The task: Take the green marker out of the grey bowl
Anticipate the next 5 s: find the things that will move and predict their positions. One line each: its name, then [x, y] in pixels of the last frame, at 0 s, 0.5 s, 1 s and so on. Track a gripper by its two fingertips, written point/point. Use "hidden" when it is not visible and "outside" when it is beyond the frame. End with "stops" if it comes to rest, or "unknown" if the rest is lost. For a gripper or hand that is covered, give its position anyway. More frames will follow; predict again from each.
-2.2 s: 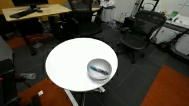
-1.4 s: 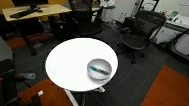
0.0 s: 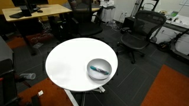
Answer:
gripper: [30, 16]/[30, 9] [43, 23]/[47, 16] [59, 34]/[67, 26] [73, 45]/[81, 36] [79, 54]/[87, 45] [83, 60]/[90, 52] [84, 61]/[91, 52] [86, 66]/[94, 57] [92, 68]/[100, 59] [97, 69]/[103, 60] [98, 73]/[103, 64]

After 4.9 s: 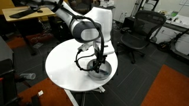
green marker: [100, 70] [100, 70] [100, 70] [100, 71] [102, 69] [105, 63] [99, 53] [87, 41] [75, 34] [69, 36] [70, 41]
gripper: [98, 72]/[103, 64] [99, 75]/[103, 66] [100, 75]/[103, 69] [101, 74]/[102, 72] [104, 72]/[105, 70] [108, 67]/[109, 65] [102, 56]/[103, 54] [90, 44]/[91, 42] [79, 36]/[80, 34] [72, 37]/[73, 36] [72, 44]/[72, 43]

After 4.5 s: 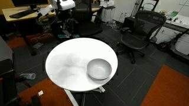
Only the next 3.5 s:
green marker: [69, 36] [70, 42] [72, 48] [73, 51] [75, 55] [76, 56] [76, 55] [76, 55]
gripper: [72, 38]/[73, 36] [72, 44]/[72, 43] [74, 49]/[75, 48] [76, 53]/[76, 52] [78, 56]/[78, 54] [79, 57]/[81, 52] [80, 52]/[82, 45] [79, 48]/[80, 40]

